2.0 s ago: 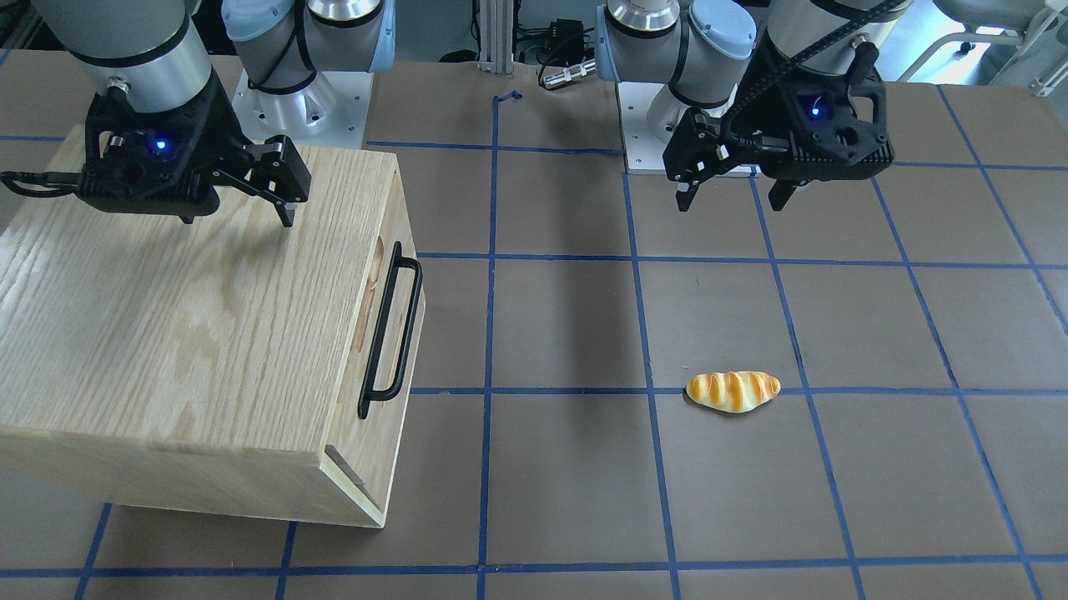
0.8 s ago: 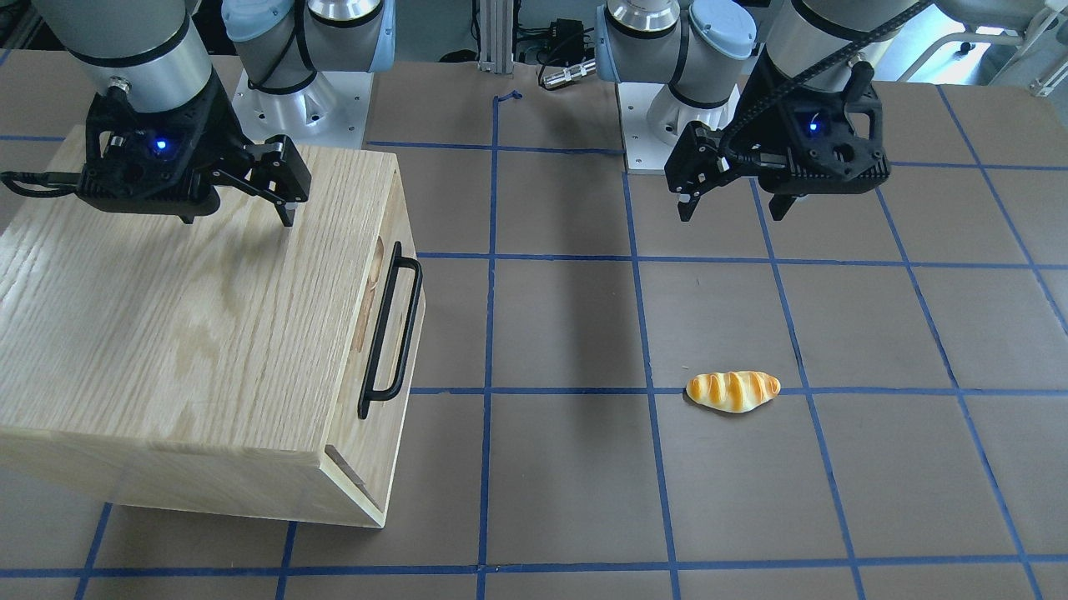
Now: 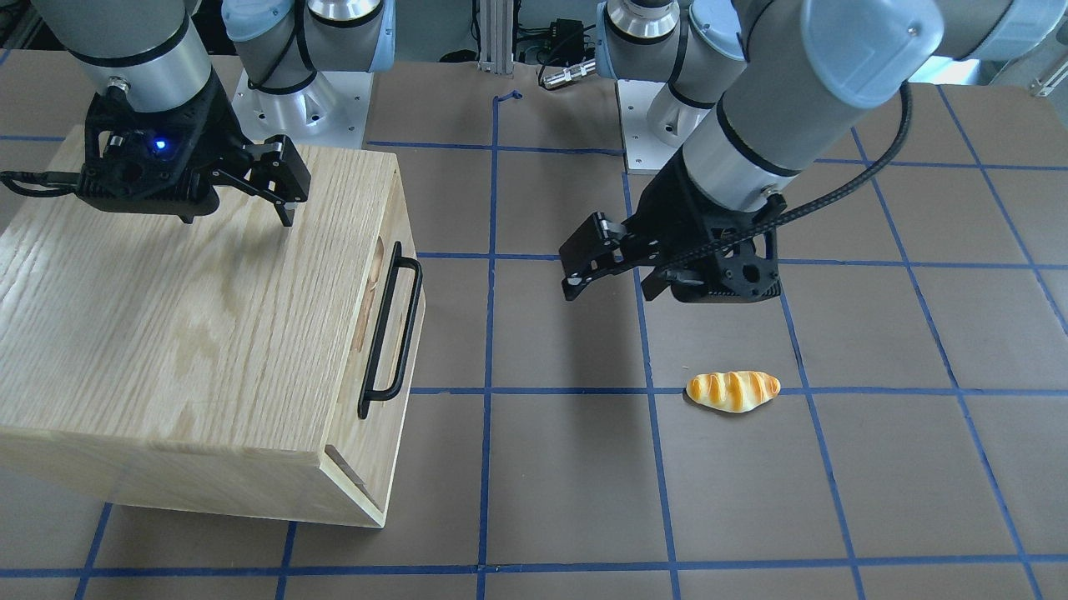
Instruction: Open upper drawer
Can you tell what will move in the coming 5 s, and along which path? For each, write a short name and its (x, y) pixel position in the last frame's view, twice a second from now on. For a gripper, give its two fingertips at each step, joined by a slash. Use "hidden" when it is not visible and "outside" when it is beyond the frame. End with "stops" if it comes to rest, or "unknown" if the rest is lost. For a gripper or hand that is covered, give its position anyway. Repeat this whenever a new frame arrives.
wooden upper drawer with black handle: (260, 318) (260, 318) (260, 318) (260, 318) (260, 318) (260, 318) (260, 318) (264, 319) (271, 319) (278, 320) (285, 320)
robot's left gripper: (646, 291)/(574, 292) (533, 327)/(461, 329) (490, 327)/(417, 326) (482, 328)/(409, 326) (474, 333)/(401, 326) (473, 338)/(399, 324) (473, 340)/(400, 325) (471, 347)/(399, 333) (477, 350)/(405, 335) (490, 355)/(418, 340) (500, 352)/(428, 333)

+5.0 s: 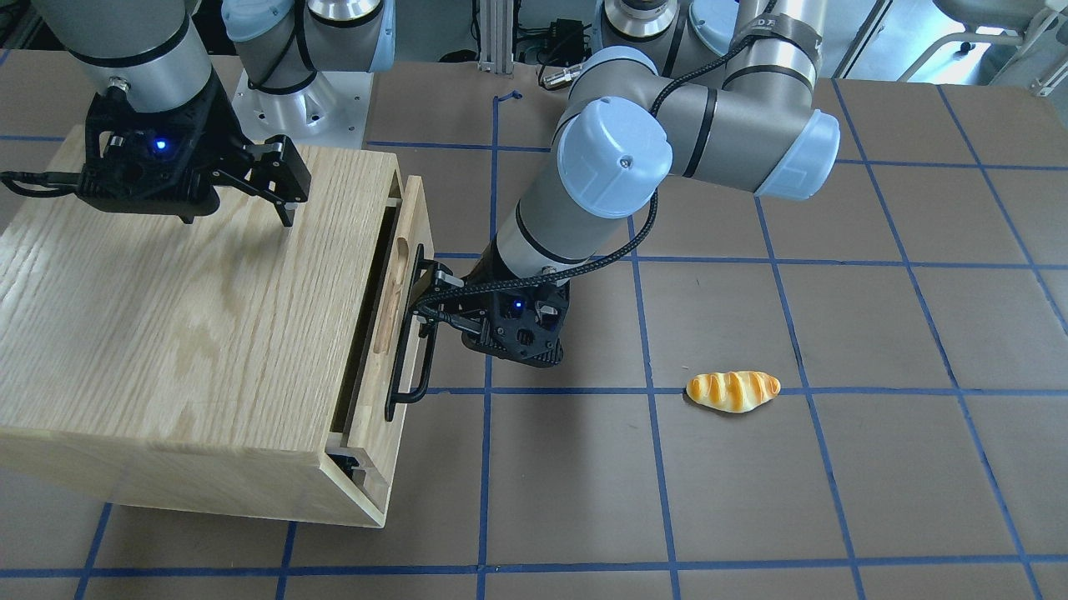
wooden upper drawer with black handle: (285, 320) (318, 323) (345, 325) (372, 328) (390, 330) (406, 332) (434, 333) (437, 334) stops
robot's left gripper: (500, 352)/(428, 334) (524, 359)/(453, 342) (550, 361)/(480, 346) (576, 360)/(505, 348) (598, 351)/(529, 339) (615, 350)/(546, 338) (636, 351)/(568, 341) (649, 339)/(580, 330) (691, 277)/(614, 267) (791, 199)/(703, 197) (798, 195)/(710, 191)

